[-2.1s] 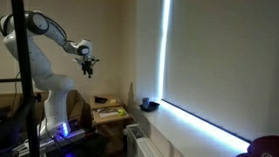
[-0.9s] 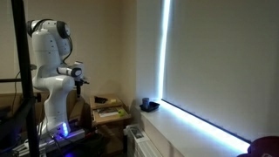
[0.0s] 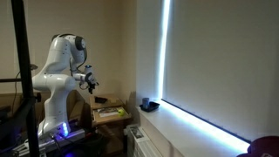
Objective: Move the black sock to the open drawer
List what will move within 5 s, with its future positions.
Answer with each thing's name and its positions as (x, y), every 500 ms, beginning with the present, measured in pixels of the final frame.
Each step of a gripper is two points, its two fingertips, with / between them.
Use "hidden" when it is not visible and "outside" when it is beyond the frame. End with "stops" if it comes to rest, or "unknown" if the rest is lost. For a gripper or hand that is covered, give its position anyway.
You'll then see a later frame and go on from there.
gripper: (92, 93)/(94, 89) (93, 96)/(96, 91) (91, 102)/(94, 97) (90, 91)/(93, 85) (89, 91)/(92, 85) (87, 93)/(91, 87) (88, 97)/(93, 92) (88, 95)/(93, 90) stops

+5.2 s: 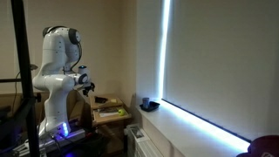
gripper: (88, 96)/(93, 91) (90, 91)/(95, 87) (89, 91)/(94, 87) (91, 100)/(96, 96) (95, 98)/(99, 94) (95, 100)/(100, 96) (91, 102)/(95, 98) (91, 102)/(95, 98) (93, 99)/(97, 94) stops

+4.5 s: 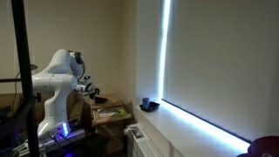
gripper: (94, 99)/(98, 95) (93, 99)/(97, 94) (93, 98)/(96, 94) (95, 98)/(96, 97) (97, 98)/(97, 98) (99, 102)/(99, 101) (99, 100)/(102, 99) (96, 100)/(101, 98) (93, 99)/(99, 96) (95, 100)/(99, 98) (96, 100)/(96, 100)

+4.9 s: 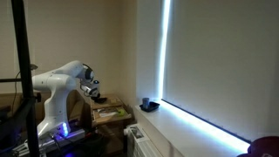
black sock: (101, 100) (102, 99) (103, 98) (104, 97) (100, 92) (104, 93) (106, 94) (107, 97) (103, 101) (103, 105) (106, 106)
gripper: (95, 101)/(96, 100) (100, 100)/(100, 100) (99, 97)/(100, 97) (99, 95)/(100, 95) (98, 89)/(99, 89) (101, 90)/(102, 90) (103, 90)/(103, 90) (104, 96)/(105, 96) (98, 102)/(98, 103) (100, 106)/(100, 106) (99, 107)/(99, 107)

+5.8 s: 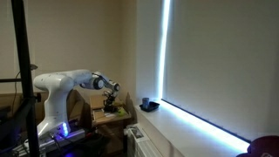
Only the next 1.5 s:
gripper: (104, 110)/(105, 110) (102, 107)/(102, 107) (100, 108)/(103, 110) (95, 104)/(101, 107)

